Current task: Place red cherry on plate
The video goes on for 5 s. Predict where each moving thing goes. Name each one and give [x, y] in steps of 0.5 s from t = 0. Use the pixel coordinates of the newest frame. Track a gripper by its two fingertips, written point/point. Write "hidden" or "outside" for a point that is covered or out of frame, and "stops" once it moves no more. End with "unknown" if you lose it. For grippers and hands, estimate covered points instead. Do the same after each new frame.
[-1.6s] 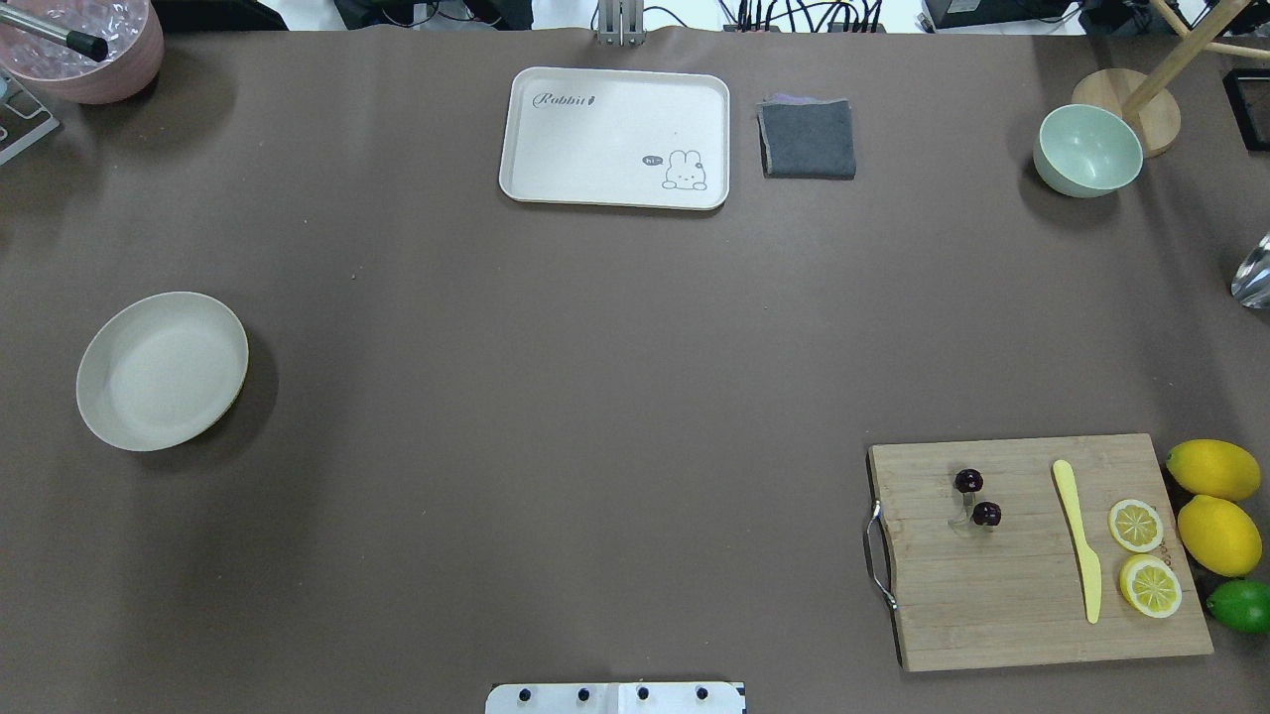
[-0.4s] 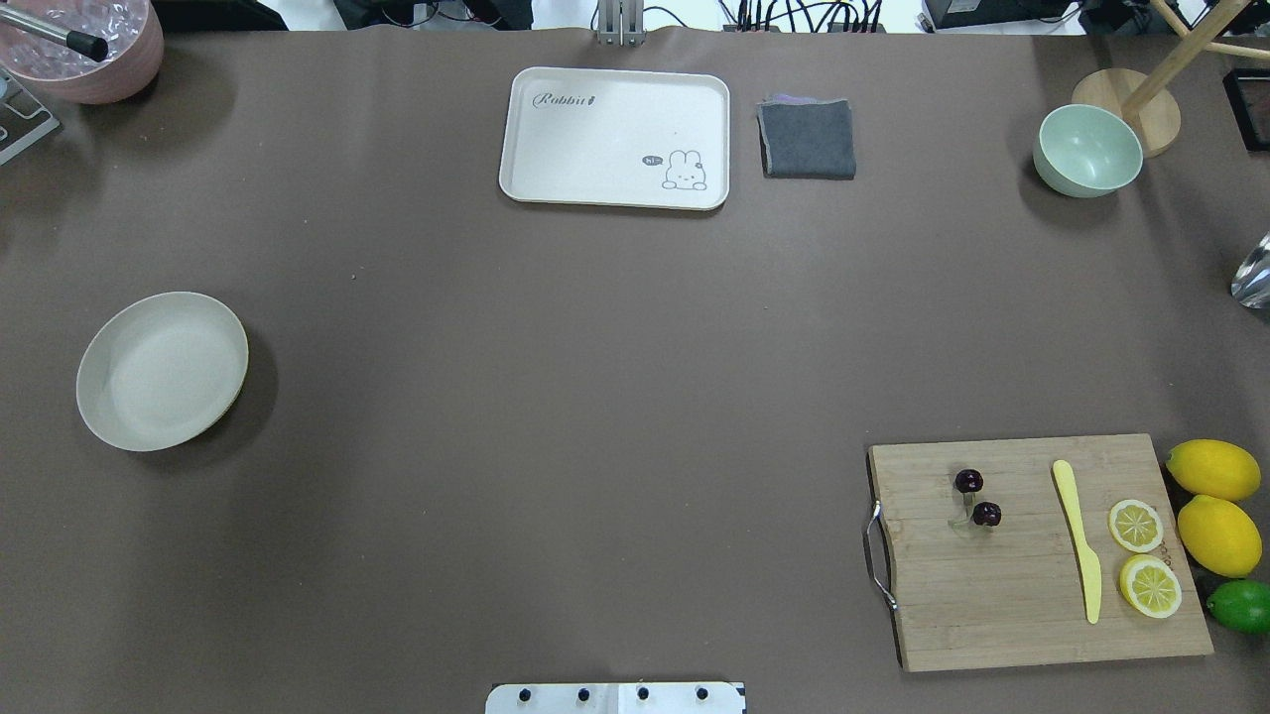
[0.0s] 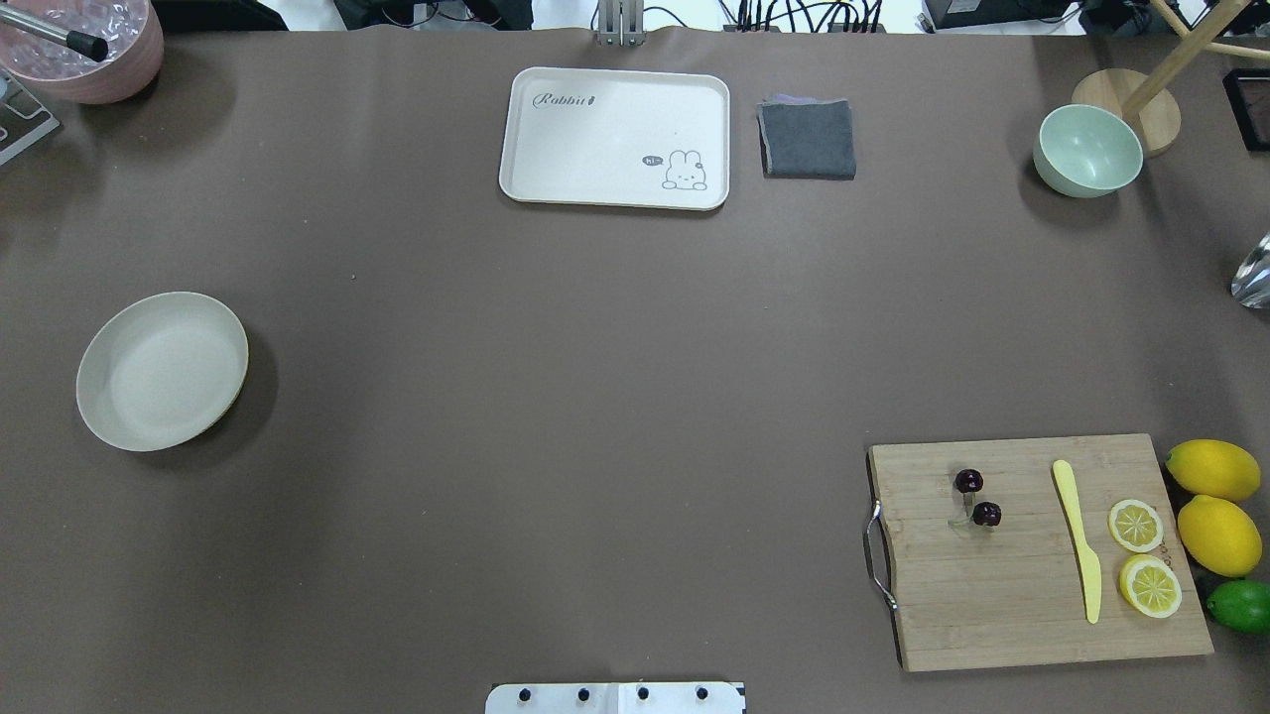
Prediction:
round cream plate: [163, 371] [163, 371] [163, 371] [163, 371] [163, 372] [175, 375] [299, 365] [494, 385] [597, 406] [621, 413] [621, 413]
robot's left gripper: outside outside outside [46, 325]/[100, 339] [86, 356]/[125, 365] [112, 359]/[121, 361] [229, 347]/[232, 347] [421, 376]/[424, 375] [532, 401]/[536, 401] [531, 395]/[551, 392] [349, 312]/[406, 299]
robot's right gripper: outside outside outside [1258, 306]/outside [1255, 308]/outside [1257, 309]/outside [1259, 311]/outside [1260, 314]/outside [1259, 314]/outside [1247, 311]/outside [1145, 344]/[1226, 350]

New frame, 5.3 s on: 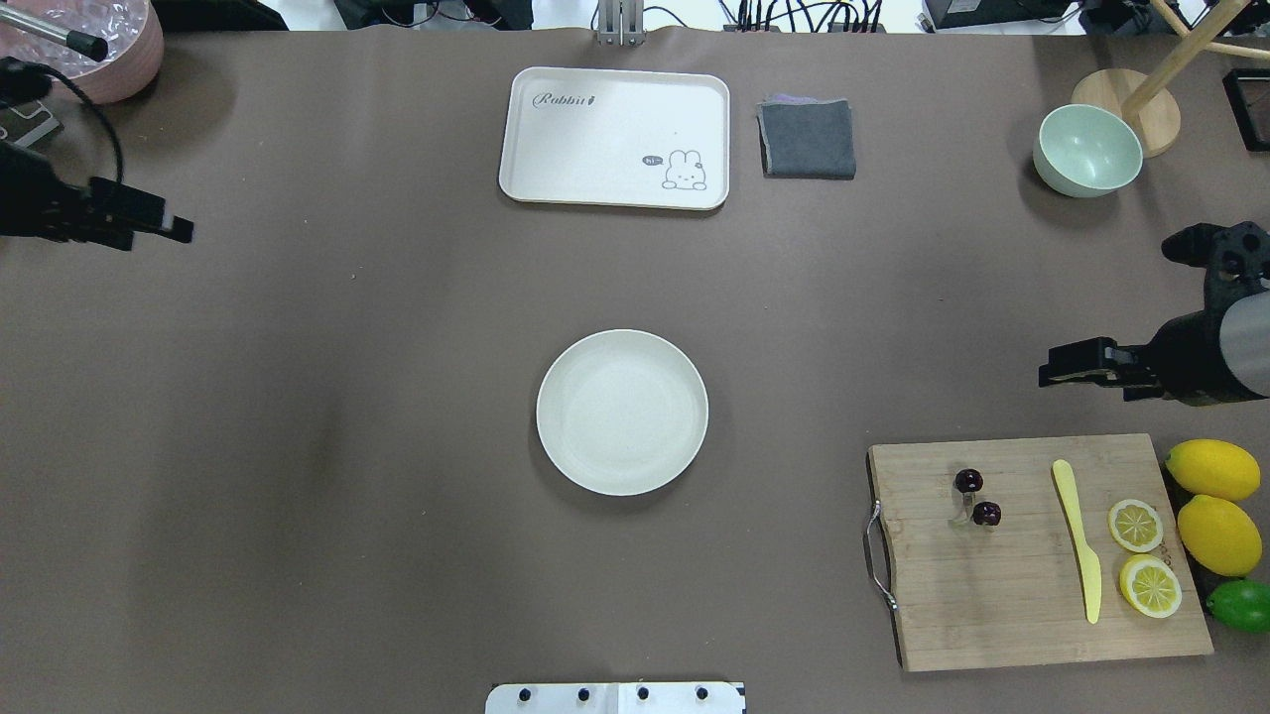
pair of dark red cherries: [976, 498] [976, 498] [976, 498] [976, 498] [973, 487] [969, 474] [865, 451] [721, 421] [633, 404] [624, 408] [615, 411]
robot's left gripper: [142, 243]/[198, 237] outside/[44, 202] outside outside outside outside outside outside outside outside outside
robot's right gripper: [1056, 379]/[1137, 391] [965, 409]/[1040, 427] [949, 462]/[1020, 473] [968, 486]/[1009, 489] [973, 487]/[1000, 488] [974, 465]/[994, 467] [884, 430]/[905, 433] [725, 411]/[745, 415] [623, 388]/[648, 396] [635, 360]/[710, 384] [743, 318]/[822, 336]

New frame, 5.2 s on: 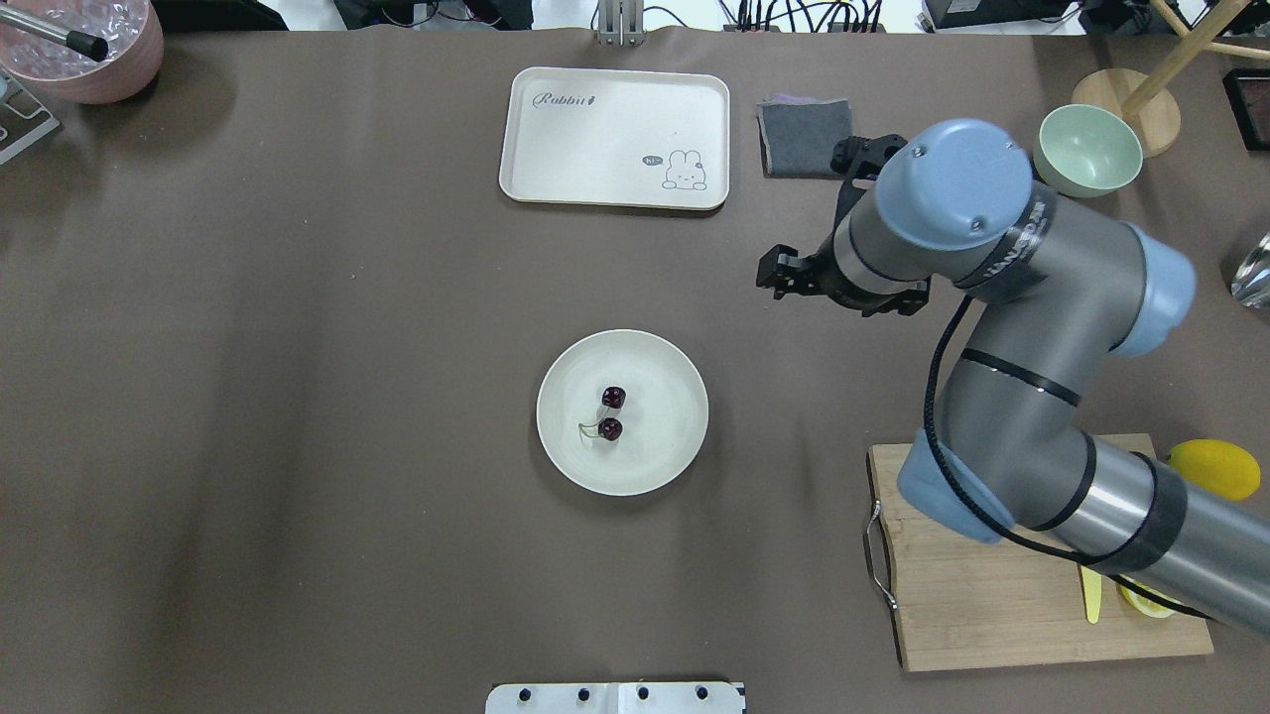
robot's right gripper: [784, 296]/[865, 312] [991, 231]/[1079, 227] outside outside outside outside stops

